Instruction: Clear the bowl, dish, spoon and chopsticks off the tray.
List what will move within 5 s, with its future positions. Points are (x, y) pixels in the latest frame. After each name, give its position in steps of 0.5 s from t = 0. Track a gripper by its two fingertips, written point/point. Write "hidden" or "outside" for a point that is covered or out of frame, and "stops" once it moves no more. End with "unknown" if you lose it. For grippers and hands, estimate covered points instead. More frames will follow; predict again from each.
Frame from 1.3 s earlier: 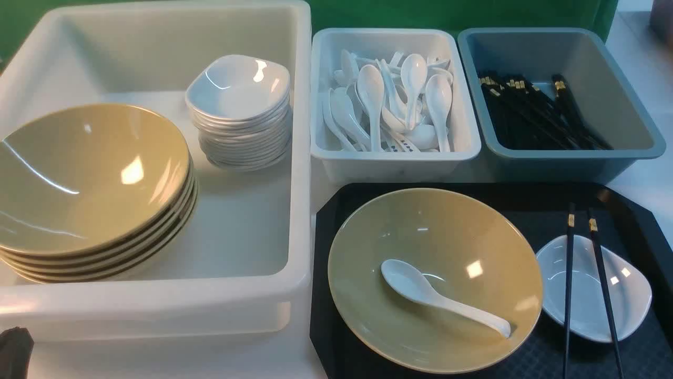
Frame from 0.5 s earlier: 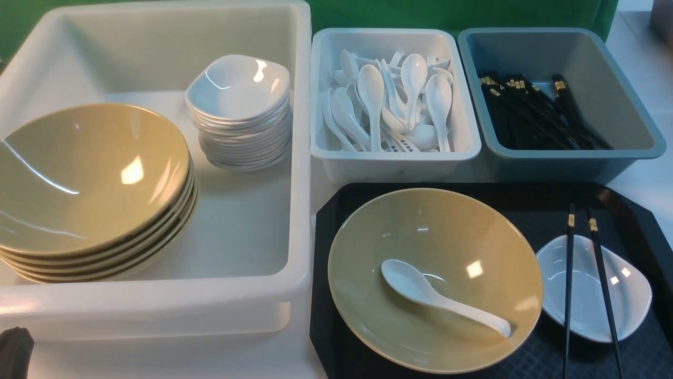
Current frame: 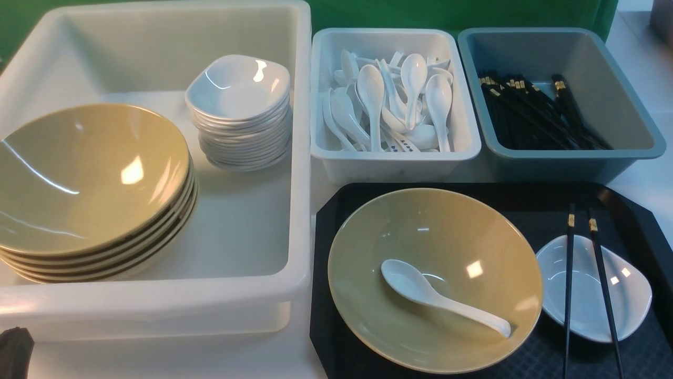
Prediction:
robot's left gripper: (23, 341)/(23, 341) (23, 341)/(23, 341) (23, 341)/(23, 341) (23, 341)/(23, 341) (25, 340)/(25, 340) (36, 335)/(36, 335) (66, 308)/(66, 308) (22, 260)/(22, 260) (42, 248)/(42, 248) (236, 237)/(236, 237) (287, 275)/(287, 275)
robot's right gripper: outside outside outside outside outside outside outside outside outside (638, 253)/(660, 249) (566, 265)/(626, 265)

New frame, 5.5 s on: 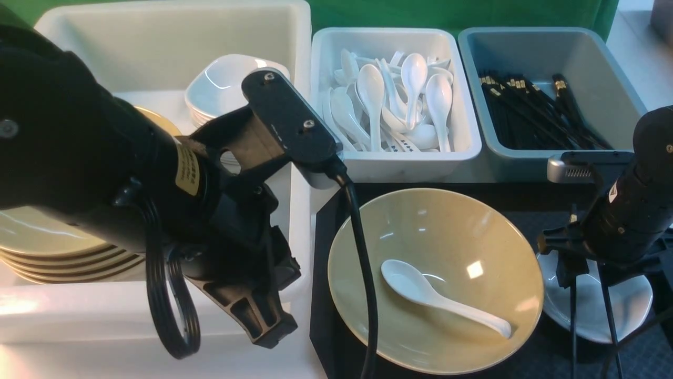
black chopstick: (573, 292) (603, 216) (615, 145) (557, 94) (527, 89) (524, 112) stops
black chopstick: (606, 293) (621, 218) (621, 147) (562, 94) (539, 90) (545, 113) stops
white soup spoon: (437, 297) (437, 297) (437, 297) (437, 297) (437, 297) (437, 297) (437, 297) (440, 300) (410, 181) (397, 38) (391, 83)
robot's left gripper: (285, 273)/(285, 273) (288, 268)/(288, 268) (343, 241)/(343, 241) (416, 44)/(416, 44) (377, 103)/(377, 103) (335, 138)/(335, 138) (253, 294)/(253, 294) (263, 291)/(263, 291) (208, 263)/(208, 263) (212, 294)/(212, 294) (201, 291)/(203, 292)
robot's right gripper: (563, 278)/(606, 279) (590, 279)/(604, 278) (601, 91)/(616, 89) outside (527, 75)/(558, 74) (514, 48)/(554, 29) (481, 285)/(503, 247) (461, 340)/(475, 309) (437, 202)/(443, 194) (403, 62)/(418, 55) (443, 79)/(480, 55)

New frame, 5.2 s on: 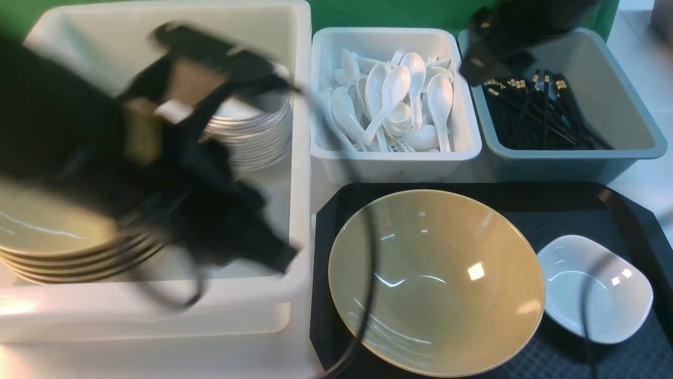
large tan bowl: (436, 283) (436, 283) (436, 283) (438, 257) (441, 192) (219, 148) (56, 132) (66, 147) (75, 163) (79, 169) (79, 169)
small white dish: (590, 288) (590, 288) (590, 288) (590, 288) (590, 288) (590, 288) (590, 288) (590, 288) (590, 288) (586, 281) (580, 268)
robot's left gripper: (248, 234)/(261, 243) (376, 184)/(410, 213) (373, 185)/(398, 213) (379, 226)/(390, 236) (383, 150)/(385, 151) (78, 55)/(80, 55) outside outside (94, 72)/(138, 72) (420, 196)/(455, 217) (514, 270)/(545, 292)
robot's right gripper: (471, 75)/(506, 47) (632, 154)/(649, 137) (639, 205)/(656, 189) (635, 195)/(653, 178) (589, 206)/(602, 192) (522, 135)/(524, 132) (494, 150)/(496, 147) (493, 159)/(495, 156) (495, 152)/(497, 150) (665, 190)/(668, 188) outside

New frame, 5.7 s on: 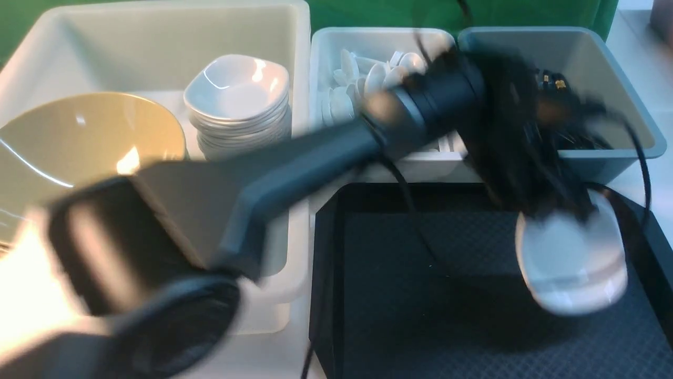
small white dish: (571, 251) (349, 54) (226, 44) (236, 74) (236, 85) stops
robot's left gripper: (545, 214)/(546, 214) outside (196, 46)/(197, 45) (189, 65)/(212, 64) outside outside outside outside stops
robot's right gripper: outside (616, 201)/(620, 198) (545, 215)/(549, 212) (534, 221)/(538, 217) (537, 204)/(541, 199) (557, 146)/(563, 140) outside outside outside outside outside

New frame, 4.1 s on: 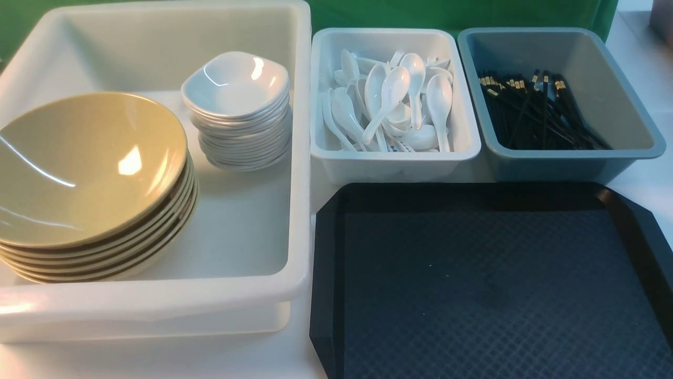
robot's left gripper: outside outside outside outside outside outside outside outside (26, 325)/(26, 325) (34, 340)/(34, 340) (34, 340)/(34, 340)

